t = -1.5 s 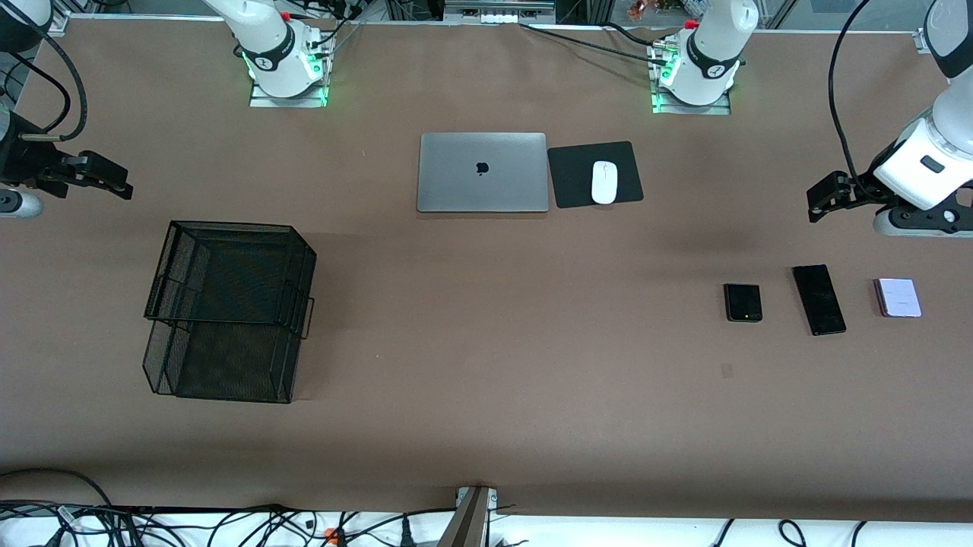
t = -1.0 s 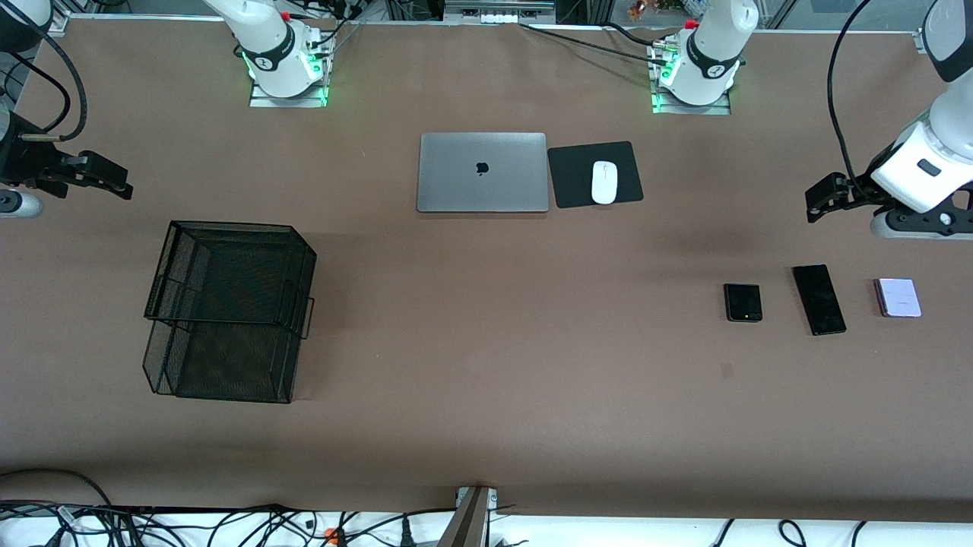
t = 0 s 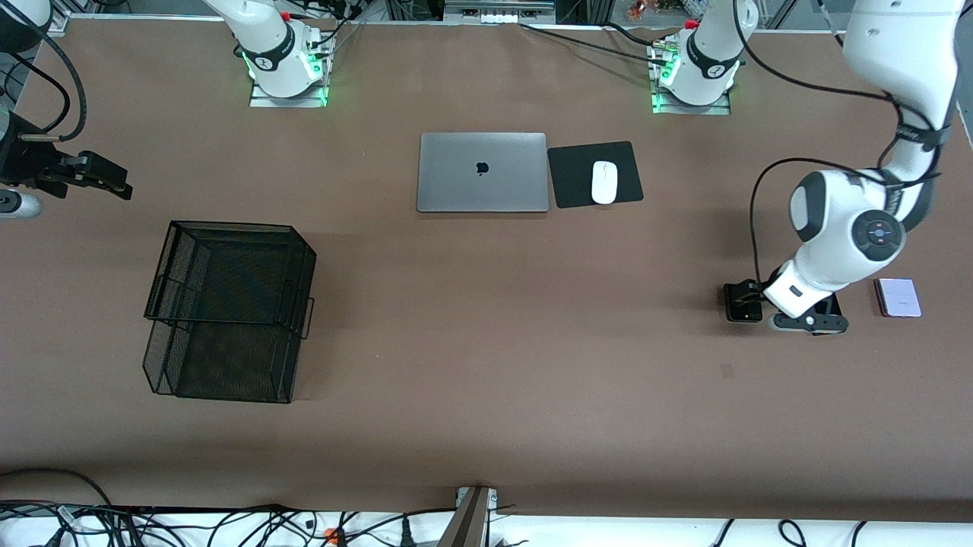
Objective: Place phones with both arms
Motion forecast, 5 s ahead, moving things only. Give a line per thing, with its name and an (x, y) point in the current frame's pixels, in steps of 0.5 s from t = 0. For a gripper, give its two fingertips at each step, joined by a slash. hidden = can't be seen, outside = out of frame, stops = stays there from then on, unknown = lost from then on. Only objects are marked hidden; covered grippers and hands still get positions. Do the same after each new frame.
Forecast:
small square black folded phone: (742, 302) (742, 302) (742, 302) (742, 302) (728, 295) (643, 292) (551, 289) (525, 289) stops
robot's left gripper: (739, 302)/(781, 304) (720, 304)/(758, 306) (721, 306)/(755, 308) (722, 305)/(761, 307) (711, 297)/(743, 300) (578, 282)/(612, 289) (508, 288)/(546, 289) (620, 295)/(664, 290) (775, 303)/(823, 300) (819, 306)/(863, 308) (810, 303)/(851, 305)
robot's right gripper: (68, 193)/(127, 195) (68, 193)/(127, 195) (68, 193)/(127, 195) (68, 193)/(127, 195) (67, 193)/(127, 195) (68, 193)/(127, 195) (68, 193)/(127, 195) (74, 196)/(134, 197) (235, 226)/(289, 226) (422, 239)/(470, 244) (498, 250)/(541, 255)

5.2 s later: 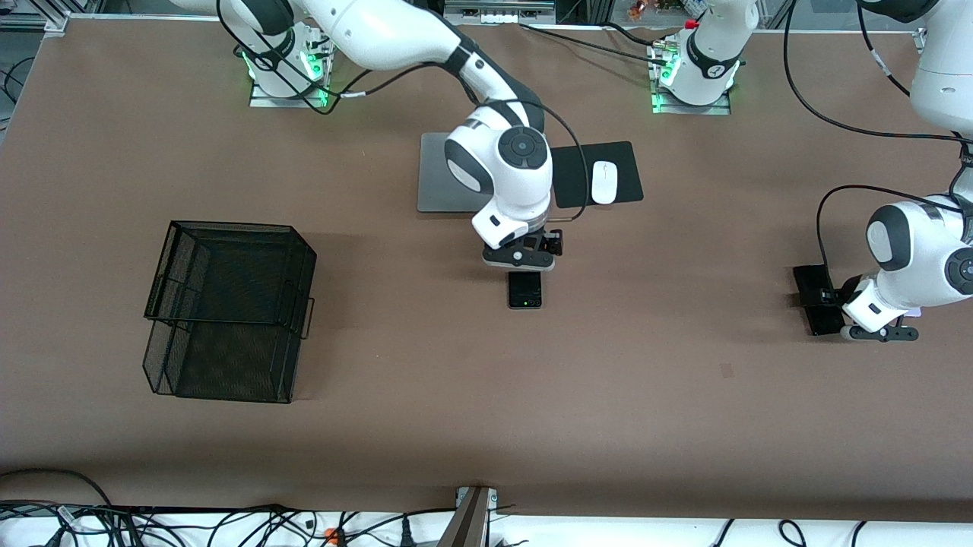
small square black folded phone: (525, 289) (525, 289) (525, 289) (516, 291) (459, 297) (311, 274) (217, 264) (197, 270) stops
long black smartphone: (818, 299) (814, 299) (810, 299) (792, 297) (720, 295) (564, 282) (495, 275) (483, 273) stops
robot's left gripper: (805, 303)/(845, 304) (801, 303)/(838, 304) (795, 303)/(827, 306) (770, 301)/(806, 304) (718, 300)/(754, 301) (548, 288)/(582, 285) (470, 276)/(501, 274) (515, 282)/(555, 273) (695, 300)/(743, 296) (856, 305)/(905, 308) (880, 302)/(923, 307)
robot's right gripper: (502, 257)/(544, 261) (497, 283)/(536, 285) (506, 284)/(545, 284) (504, 290)/(536, 290) (448, 290)/(485, 293) (283, 265)/(325, 265) (179, 251)/(217, 250) (176, 261)/(211, 263) (156, 264)/(201, 265) (247, 255)/(296, 260) (398, 264)/(444, 264)

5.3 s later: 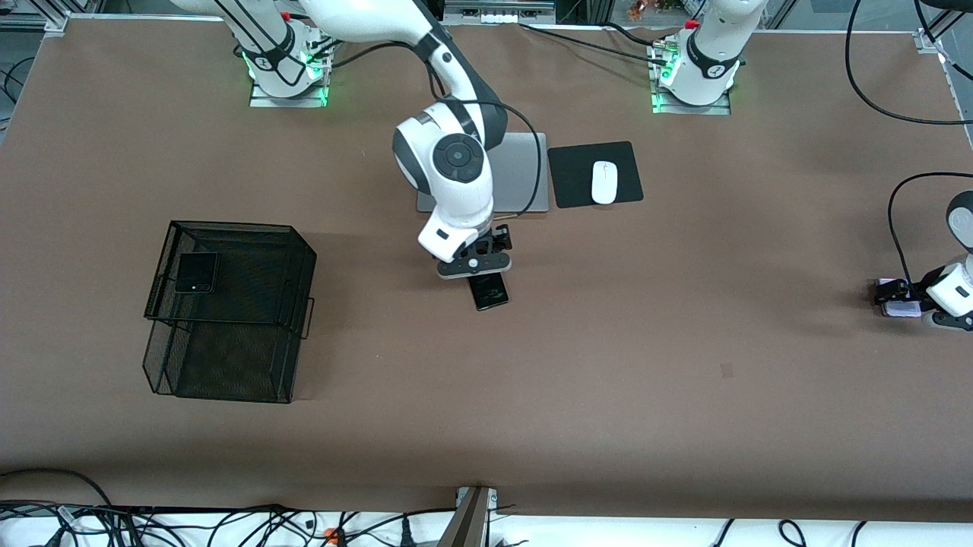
long black smartphone: (483, 273) (483, 273) (483, 273) (486, 274) (427, 270) (331, 263) (272, 274) (255, 279) stops
lilac folded phone: (897, 298) (897, 298) (890, 305) (855, 298) (722, 289) (544, 283) (501, 279) (488, 278) stops
robot's left gripper: (879, 301)/(922, 307) (879, 294)/(919, 298) (874, 300)/(909, 304) (843, 292)/(880, 299) (717, 277)/(752, 285) (526, 276)/(561, 280) (472, 276)/(509, 279) (557, 288)/(602, 283) (708, 253)/(765, 256) (805, 233)/(871, 234) (815, 196)/(879, 195)
robot's right gripper: (449, 262)/(492, 257) (459, 279)/(498, 272) (467, 281)/(505, 272) (470, 283)/(503, 275) (442, 279)/(477, 275) (303, 269)/(343, 271) (223, 273)/(262, 276) (236, 281)/(272, 286) (230, 280)/(274, 286) (258, 256)/(308, 263) (423, 236)/(468, 248)

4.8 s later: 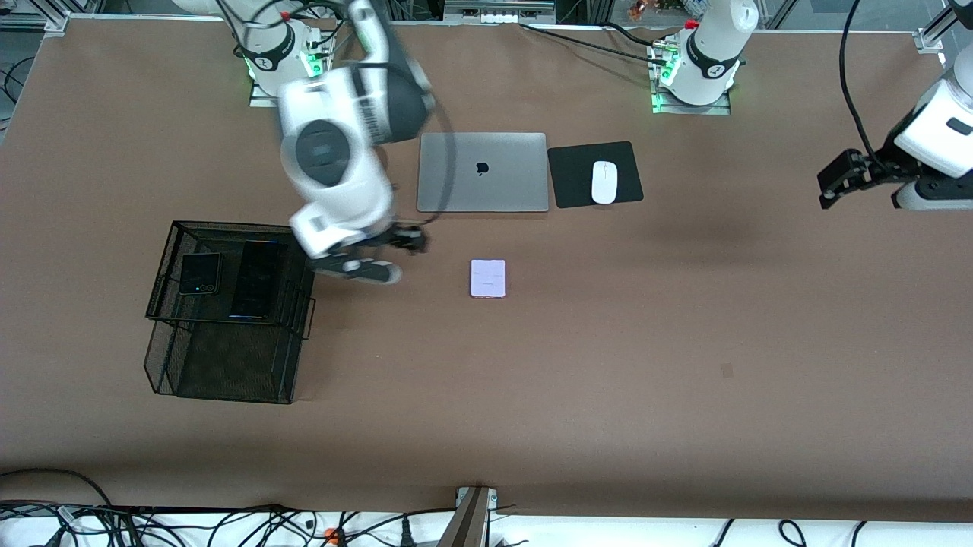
lilac folded phone: (488, 278) (488, 278) (488, 278) (488, 279) (487, 279) (480, 278) (356, 304) (217, 342) (183, 358) (209, 364) (230, 368)
robot's left gripper: (823, 203)/(889, 201) (812, 198)/(875, 197) (818, 196)/(881, 194) (815, 193)/(878, 191) stops
robot's right gripper: (367, 241)/(414, 251) (467, 240)/(509, 250) (464, 268)/(502, 277) (468, 274)/(507, 280) (472, 279)/(506, 283) (464, 269)/(500, 276) (344, 288)/(386, 291) (175, 332)/(221, 325) (175, 367)/(215, 355) (202, 377)/(239, 364) (196, 360)/(237, 347)

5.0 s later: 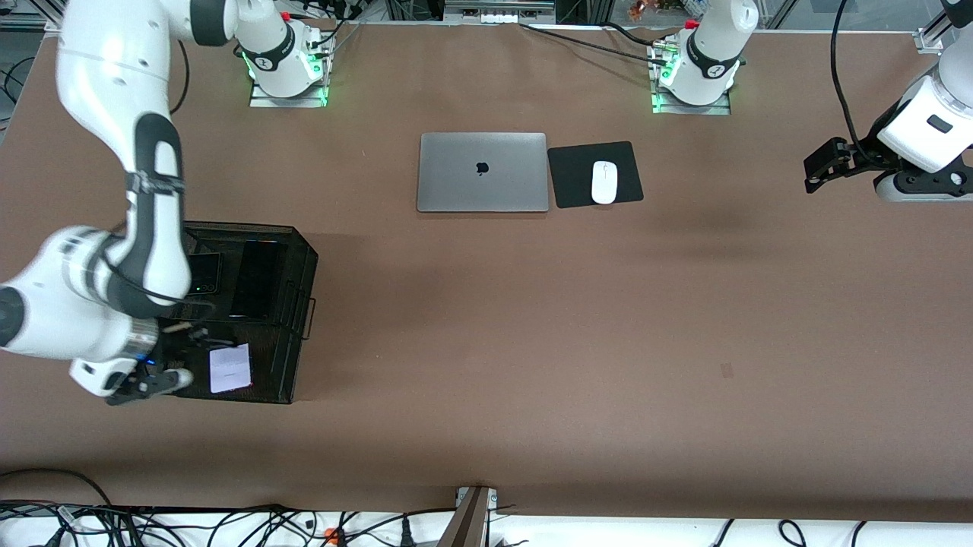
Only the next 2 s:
robot's right gripper: (190, 355)/(231, 343) (124, 290)/(178, 278) (77, 230)/(139, 224) (74, 202)/(134, 202) (73, 201)/(133, 202)

